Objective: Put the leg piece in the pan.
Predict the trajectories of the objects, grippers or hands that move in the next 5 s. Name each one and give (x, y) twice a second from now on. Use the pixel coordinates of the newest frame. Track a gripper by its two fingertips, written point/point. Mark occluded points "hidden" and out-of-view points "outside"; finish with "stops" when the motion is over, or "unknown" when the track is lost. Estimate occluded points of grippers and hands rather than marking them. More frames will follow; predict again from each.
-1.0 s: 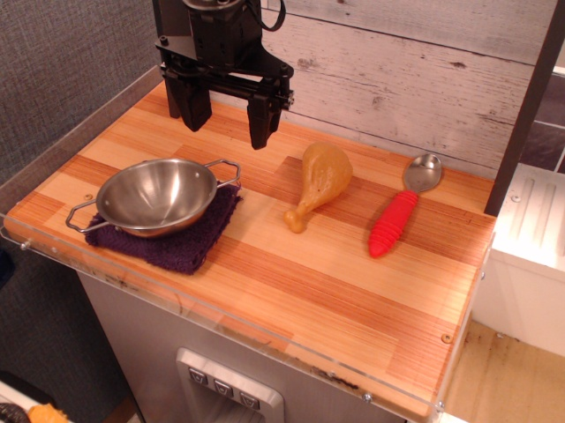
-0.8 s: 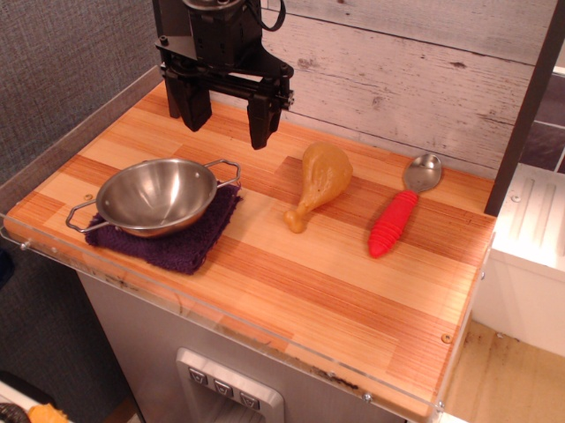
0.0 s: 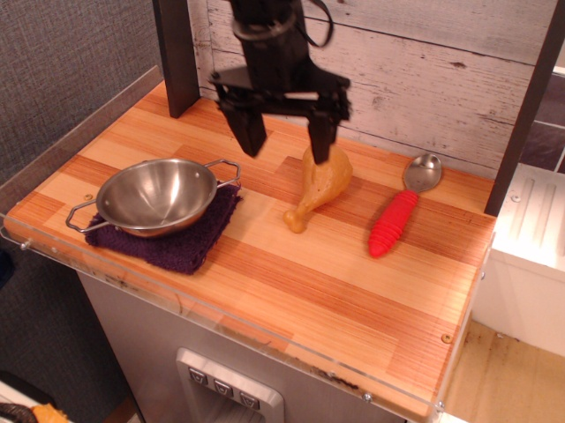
toy chicken drumstick: (321, 182) (321, 182) (321, 182) (321, 183) (321, 184) (271, 150) (172, 125) (158, 167) (144, 208) (148, 200) (152, 193)
black robot gripper: (253, 156)/(320, 163) (259, 178)/(320, 190) (269, 203)/(328, 220) (282, 220)/(325, 233) (298, 227)/(319, 233) (248, 201)/(275, 208) (144, 192)/(175, 197) (134, 227)/(162, 229) (124, 262)/(149, 262) (140, 203)/(188, 205) (156, 144)/(226, 149)

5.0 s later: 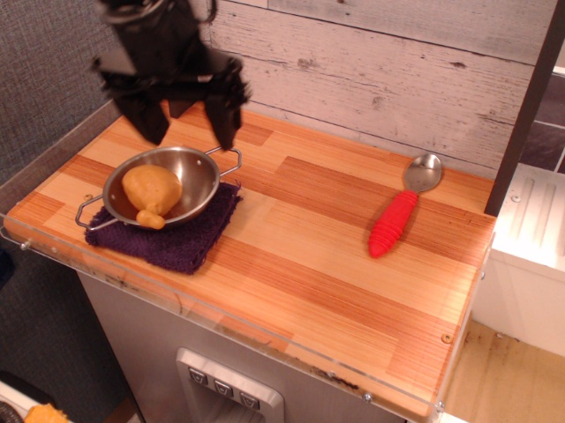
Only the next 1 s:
black robot gripper: (156, 144)/(226, 149) (179, 138)/(245, 147) (194, 144)/(255, 158)

